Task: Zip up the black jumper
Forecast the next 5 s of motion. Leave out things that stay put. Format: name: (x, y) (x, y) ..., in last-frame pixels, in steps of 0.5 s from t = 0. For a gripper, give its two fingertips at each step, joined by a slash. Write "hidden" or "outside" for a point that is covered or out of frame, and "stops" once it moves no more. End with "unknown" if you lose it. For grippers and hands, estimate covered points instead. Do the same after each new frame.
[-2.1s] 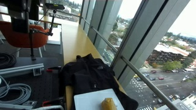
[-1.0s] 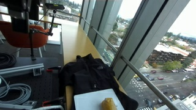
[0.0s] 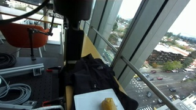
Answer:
gripper: (70, 68)/(68, 51) (94, 78)/(88, 63) (101, 82)/(95, 70) (101, 82)/(95, 71) (99, 86)/(94, 76) (99, 90)/(94, 80) (103, 87)/(98, 79) (103, 82)/(98, 75) (98, 81)/(94, 73) (93, 84)/(90, 76) (92, 85)/(88, 77)

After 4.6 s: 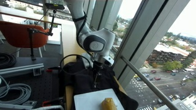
gripper: (93, 84)/(90, 76) (93, 86)/(89, 77) (97, 91)/(92, 81) (101, 89)/(96, 80) (100, 84)/(95, 77) (100, 86)/(94, 78) (97, 87)/(92, 79) (97, 88)/(92, 80) (97, 88)/(95, 84) (98, 88)/(97, 87) (98, 85)/(97, 84)

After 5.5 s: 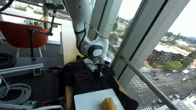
silver zipper pull: (96, 79) (94, 76) (93, 72) (92, 69) (90, 66) (90, 64) (89, 62) (88, 60) (88, 58) (87, 57) (87, 57)
gripper: (96, 81)/(95, 80) (96, 78)/(95, 77) (93, 73)/(93, 72) (92, 71)/(91, 70) (91, 68)/(90, 68) (91, 66)/(90, 66) (90, 63)/(89, 63) (89, 62)/(89, 62) (89, 59)/(88, 59) (88, 59)/(87, 58) (88, 57)/(87, 56)

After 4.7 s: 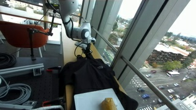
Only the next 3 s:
gripper: (88, 58)/(87, 57) (88, 56)/(87, 56) (88, 56)/(87, 55) (90, 53)/(86, 51) (95, 52)/(89, 50) (97, 57)/(92, 53) (92, 59)/(89, 53)

